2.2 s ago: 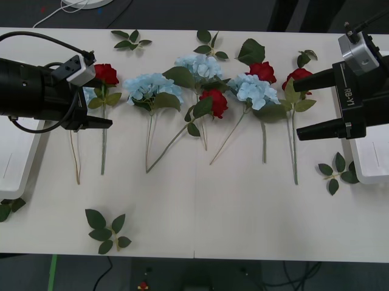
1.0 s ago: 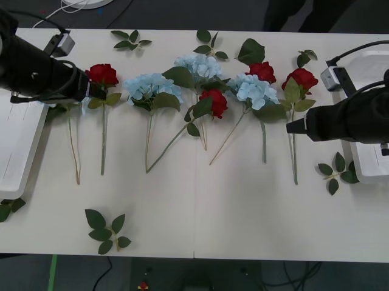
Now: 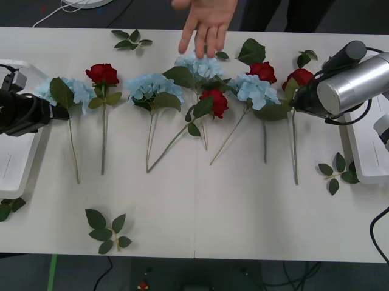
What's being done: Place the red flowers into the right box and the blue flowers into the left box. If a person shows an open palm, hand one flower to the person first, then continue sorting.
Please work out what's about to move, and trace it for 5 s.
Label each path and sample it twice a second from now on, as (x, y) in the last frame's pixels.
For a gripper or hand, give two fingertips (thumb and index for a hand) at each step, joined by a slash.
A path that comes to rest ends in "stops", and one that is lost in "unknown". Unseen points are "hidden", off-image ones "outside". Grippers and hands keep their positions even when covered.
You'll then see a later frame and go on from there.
long-stemmed red rose: (297, 112) (292, 115) (291, 117) (289, 117) (290, 114) (297, 102) (311, 72) (308, 33) (300, 15) hidden hidden
left gripper: (69, 116)/(67, 113) (55, 124)/(53, 121) stops
right gripper: (286, 104)/(304, 107) (284, 110)/(297, 112) (283, 112)/(292, 113) (283, 113)/(288, 114) (284, 111)/(289, 111) (289, 98)/(294, 99) (303, 71)/(307, 72) (305, 40)/(309, 39) (297, 20)/(302, 19) (291, 12)/(299, 11) (285, 3)/(296, 3)
human hand on the left: (173, 5)/(181, 52) (176, 15)/(187, 66) (175, 13)/(187, 63) (176, 11)/(188, 61) (180, 16)/(193, 64) (188, 28)/(201, 74) (200, 31)/(212, 77) (219, 32)/(227, 69) (260, 44)/(262, 67) outside outside

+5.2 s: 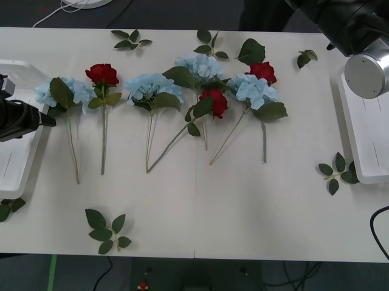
blue hydrangea: (67, 108) (67, 108) (67, 108) (67, 108) (67, 108) (67, 108) (70, 105) (56, 86) (4, 42) hidden hidden
left gripper: (56, 124)/(54, 121) (59, 122)/(57, 118) (63, 120)/(61, 116) (78, 124)/(69, 120) (89, 133)/(69, 129) (92, 136)/(66, 130) (76, 128)/(71, 126) (68, 119)/(64, 118) outside outside outside
right gripper: (283, 0)/(295, 0) (287, 38)/(298, 38) (292, 79)/(300, 78) (282, 109)/(293, 109) (268, 105)/(283, 107) (259, 104)/(276, 108) (254, 105)/(268, 108) (257, 105)/(263, 107) (260, 103)/(266, 105) (271, 93)/(280, 95) (282, 87)/(295, 89)

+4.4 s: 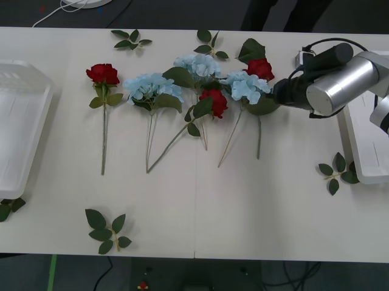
blue hydrangea: hidden hidden hidden (1, 88) (9, 104) (11, 107) stops
red rose: (259, 96) (259, 96) (259, 96) (253, 96) (250, 96) (255, 94) (262, 94) stops
blue hydrangea: (247, 101) (249, 101) (249, 101) (235, 104) (232, 103) (238, 102) (252, 101) (255, 105) (254, 110) (253, 114) (252, 117)
left gripper: outside outside outside outside outside outside outside outside outside (90, 114)/(67, 110) (108, 110)/(82, 109)
right gripper: (267, 95)/(276, 97) (283, 87)/(296, 88) (276, 90)/(292, 92) (247, 100)/(266, 104) (242, 103)/(260, 106) (248, 104)/(255, 105) (264, 93)/(270, 95) (260, 89)/(271, 92) (250, 86)/(267, 92) (241, 84)/(263, 92) (245, 80)/(268, 89)

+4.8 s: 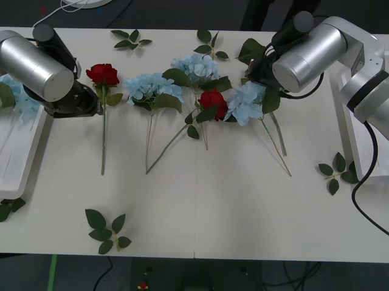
red rose: (265, 95) (264, 95) (264, 95) (263, 95) (266, 92) (280, 82) (298, 73) (300, 84) (295, 104) stops
blue hydrangea: (253, 115) (251, 119) (250, 122) (249, 123) (253, 120) (268, 110) (287, 103) (294, 107) (299, 117) (307, 127) (305, 128)
red rose: (104, 104) (104, 104) (104, 104) (104, 104) (104, 104) (104, 104) (104, 104) (101, 104) (95, 101) (77, 85) (51, 58)
left gripper: (102, 112)/(78, 109) (114, 109)/(88, 108) (126, 106)/(98, 107) (129, 104)/(100, 106) (124, 110)/(94, 111) (126, 111)/(95, 114) (120, 111)/(98, 113) (106, 111)/(102, 111) (100, 109)/(96, 110) (84, 96)/(79, 97) (57, 69)/(51, 71)
right gripper: (245, 75)/(268, 85) (245, 85)/(268, 93) (246, 96)/(268, 101) (250, 98)/(266, 102) (260, 94)/(265, 96) (273, 80)/(278, 82) (288, 69)/(293, 71) (289, 71)/(299, 73) (283, 74)/(303, 79) (289, 78)/(309, 85) (286, 94)/(307, 100)

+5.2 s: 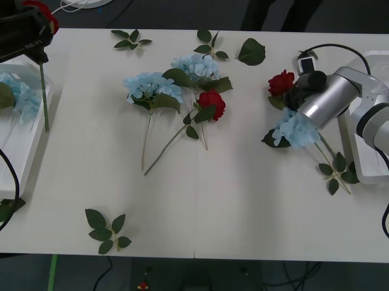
red rose: (295, 104) (295, 104) (298, 97) (300, 89) (302, 82) (298, 88) (293, 95) (290, 100) stops
blue hydrangea: (305, 129) (305, 130) (302, 124) (300, 117) (298, 111) (294, 117) (290, 123) (286, 128) stops
red rose: (40, 49) (61, 25) (112, 26) (163, 27) (214, 27) stops
left gripper: (46, 61)/(39, 62) (64, 29)/(58, 30) (117, 25)/(113, 23) (170, 20)/(167, 16) (223, 16)/(221, 9) stops
right gripper: (284, 102)/(305, 107) (283, 105)/(301, 110) (283, 93)/(301, 98) (284, 81)/(301, 86) (284, 69)/(301, 73) (291, 63)/(303, 68) (297, 57)/(304, 62) (312, 54)/(315, 60) (302, 94)/(311, 78) (247, 97)/(255, 86) (209, 96)/(217, 89)

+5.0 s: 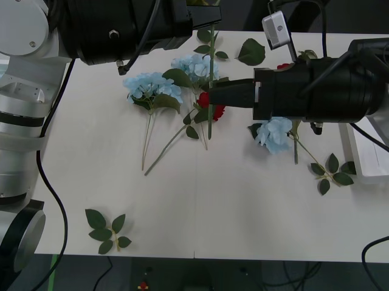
left gripper: (221, 18)/(219, 11) (221, 18)/(219, 11) (221, 18)/(219, 11) (221, 18)/(219, 11) (221, 18)/(219, 11) (221, 18)/(219, 11) (221, 18)/(219, 11) (221, 18)/(219, 11) (221, 18)/(219, 11) (222, 17)/(218, 13) (226, 10)/(210, 22)
right gripper: (209, 96)/(217, 89) (213, 90)/(216, 89) (212, 90)/(215, 87) (212, 89)/(215, 87) (211, 89)/(213, 86) (212, 87)/(215, 84) (213, 83)/(218, 76) (200, 84)/(211, 75) (183, 88)/(197, 78) (185, 85)/(187, 81) (185, 84)/(187, 80)
human hand on the left: outside outside (241, 1)/(237, 9) (246, 0)/(242, 9) (253, 0)/(251, 6) outside outside outside outside outside (229, 15)/(241, 24)
human hand on the right: outside outside (325, 0)/(328, 4) (331, 0)/(332, 7) (340, 0)/(341, 4) (345, 0)/(347, 2) (349, 0)/(349, 5) (350, 0)/(349, 6) (348, 0)/(347, 6) (349, 0)/(348, 5) (354, 0)/(354, 2)

